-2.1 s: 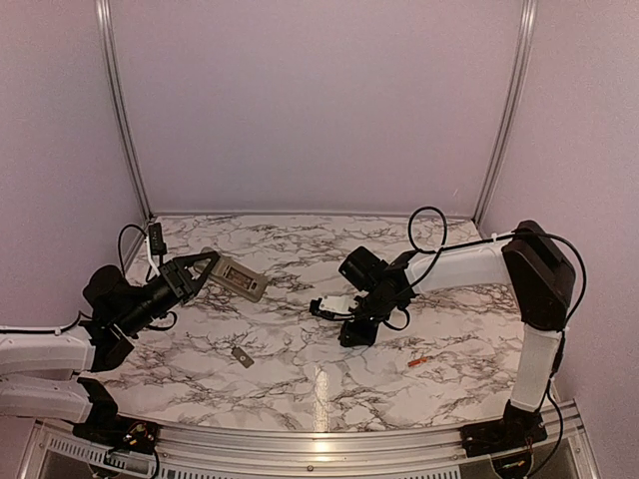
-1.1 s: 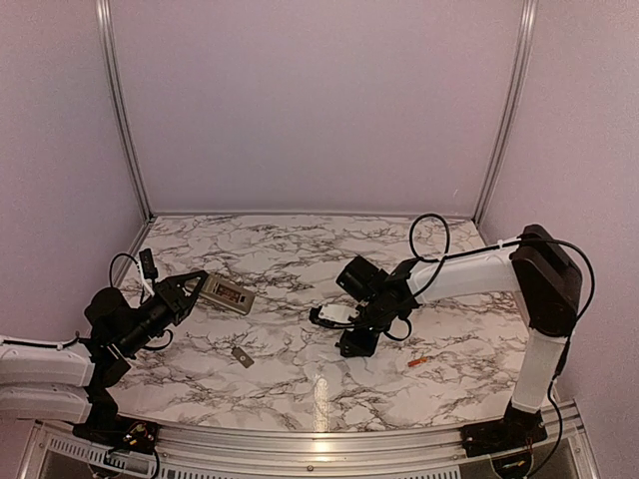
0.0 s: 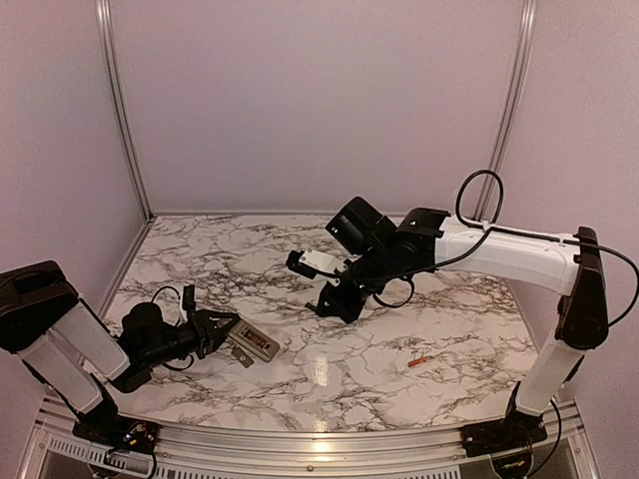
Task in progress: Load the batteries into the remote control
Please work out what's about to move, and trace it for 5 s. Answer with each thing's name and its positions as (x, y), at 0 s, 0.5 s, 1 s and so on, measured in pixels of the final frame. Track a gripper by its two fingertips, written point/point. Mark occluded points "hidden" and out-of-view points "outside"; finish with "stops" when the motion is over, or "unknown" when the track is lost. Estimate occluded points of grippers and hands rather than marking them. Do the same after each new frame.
grey remote control: (251, 338) (268, 331) (270, 333) (272, 334) (272, 334) (273, 335) (272, 333) (272, 328) stops
black and green battery: (313, 308) (289, 327) (283, 332) (277, 334) (276, 334) (276, 334) hidden hidden hidden (279, 332) (278, 332)
robot's left gripper: (237, 322)/(238, 317) (255, 314)/(256, 309) (258, 316)/(259, 311) (259, 315)/(259, 310) (259, 315)/(260, 310) (259, 315)/(260, 310) (259, 313)/(260, 308) (258, 310)/(258, 304) (258, 307)/(258, 302) stops
robot's right gripper: (318, 315)/(319, 313) (294, 332)/(295, 330) (287, 341)/(287, 340) (282, 341)/(283, 340) (281, 343)/(282, 341) (282, 343)/(283, 341) (275, 346)/(280, 340) (268, 347)/(280, 332) (277, 319)/(289, 303) (294, 330)/(304, 313) (286, 340)/(294, 324)

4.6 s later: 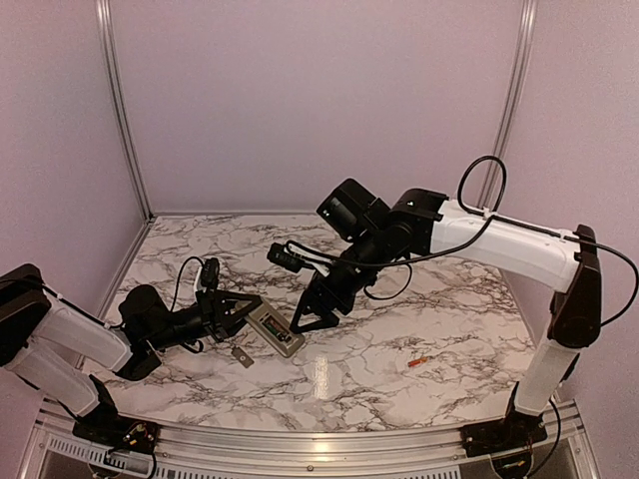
grey remote control: (274, 327) (274, 328) (274, 328) (274, 330) (273, 334) (272, 337) (269, 334) (261, 318) (252, 303) (242, 289) (239, 286)
black and green battery: (279, 332) (278, 332) (278, 332) (276, 333) (275, 337) (273, 340) (270, 337) (263, 321) (254, 305) (244, 290) hidden
robot's left gripper: (261, 305)/(260, 300) (262, 305)/(260, 300) (261, 305)/(260, 300) (262, 306)/(261, 301) (263, 309)/(262, 304) (263, 314)/(263, 310) (261, 314)/(260, 309) (248, 298)/(247, 293) (223, 273)/(222, 268) (220, 271)/(219, 265) (225, 275)/(224, 269)
robot's right gripper: (293, 330)/(302, 313) (286, 341)/(294, 325) (286, 343)/(292, 330) (286, 345)/(291, 335) (286, 348)/(291, 340) (285, 353)/(290, 347) (282, 353)/(290, 345) (280, 303)/(292, 289) (250, 312)/(264, 293) (252, 303)/(266, 281) (249, 302)/(260, 281)

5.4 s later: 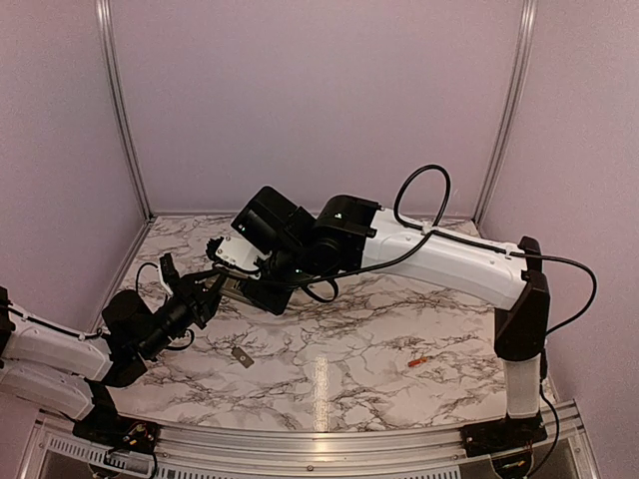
grey remote control: (241, 289) (242, 291) (244, 293) (245, 293) (245, 293) (254, 301) (264, 309) (268, 316) (271, 319) stops
black and green battery: hidden hidden hidden hidden hidden hidden (265, 312) (268, 319) (271, 322) stops
robot's left gripper: (227, 276)/(226, 270) (228, 277)/(226, 271) (230, 279)/(228, 273) (231, 279)/(229, 272) (231, 280)/(230, 274) (234, 281)/(234, 276) (246, 286)/(246, 283) (252, 292)/(252, 289) (257, 297)/(257, 294) stops
robot's right gripper: (250, 300)/(258, 285) (250, 302)/(258, 287) (249, 308)/(259, 288) (251, 313)/(259, 294) (253, 314)/(260, 297) (260, 289)/(287, 246) (333, 303)/(360, 272) (390, 351)/(415, 334) (403, 363)/(426, 345) (407, 370)/(426, 353) (410, 370)/(426, 355)

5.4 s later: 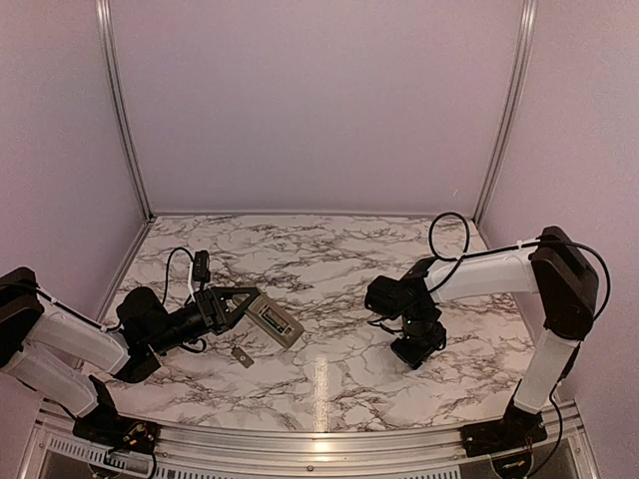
robot's right gripper: (413, 366)/(426, 354) (408, 361)/(420, 348) (405, 356)/(417, 342) (390, 354)/(402, 337) (388, 345)/(403, 327) (410, 365)/(427, 349) (415, 366)/(432, 350) (421, 363)/(433, 351) (420, 361)/(431, 350) (414, 358)/(421, 348) (414, 357)/(416, 355)

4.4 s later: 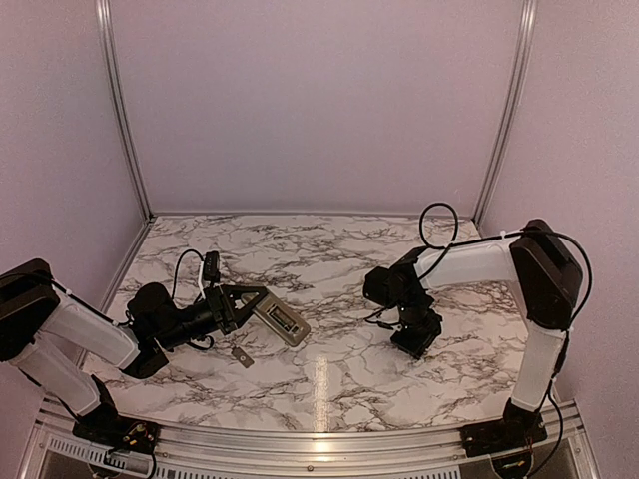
grey remote control: (280, 317) (279, 316) (275, 310) (266, 305) stops
black and green battery: (280, 320) (279, 319) (275, 313) (266, 308) stops
orange battery: (417, 354) (416, 353) (385, 331) (319, 266) (281, 261) (272, 275) (268, 290) (265, 304) (265, 307) stops
robot's left gripper: (265, 295)/(265, 291) (265, 294)/(265, 290) (259, 287)/(258, 283) (247, 280)/(246, 277) (248, 285)/(248, 281) (249, 283)/(248, 279) (249, 284)/(248, 280) (250, 288)/(250, 284) (251, 290)/(251, 285) (251, 288)/(251, 284) (252, 283)/(252, 280)
robot's right gripper: (416, 358)/(424, 348) (414, 358)/(417, 353) (381, 331)/(383, 330) (301, 262)/(303, 261) (276, 266)/(278, 264) (268, 281)/(270, 279) (264, 295)/(266, 293) (264, 309)/(266, 306) (267, 316)/(273, 307) (266, 308)/(283, 288) (275, 286)/(291, 273)

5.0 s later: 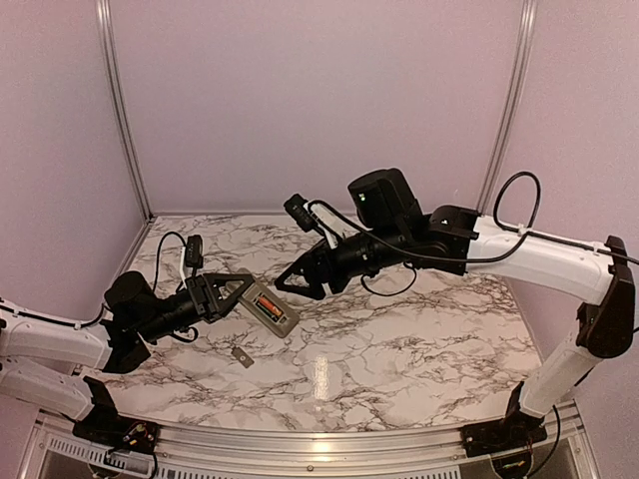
grey remote control: (268, 307) (268, 311) (269, 311) (269, 311) (269, 312) (269, 312) (269, 311) (268, 312) (272, 323) (287, 334) (309, 343)
black and green battery: (267, 311) (267, 315) (268, 315) (268, 315) (268, 316) (268, 316) (268, 315) (269, 317) (273, 330) (288, 342) (309, 350)
orange battery: (270, 306) (271, 312) (272, 313) (273, 313) (272, 314) (272, 312) (272, 311) (273, 312) (278, 327) (293, 340) (315, 348)
robot's left gripper: (252, 282)/(252, 279) (253, 286)/(253, 283) (253, 285)/(253, 283) (253, 285)/(253, 282) (253, 285)/(253, 283) (254, 286)/(254, 283) (255, 287)/(255, 285) (250, 282)/(250, 279) (251, 288)/(253, 287) (286, 315)/(289, 315) (311, 321)/(314, 320)
robot's right gripper: (277, 284)/(293, 271) (264, 303)/(278, 295) (259, 302)/(272, 297) (262, 305)/(270, 302) (263, 309)/(271, 305) (269, 315)/(274, 311) (272, 321)/(278, 316) (281, 295)/(296, 278) (286, 286)/(303, 264) (327, 305)/(340, 295) (339, 309)/(352, 301)

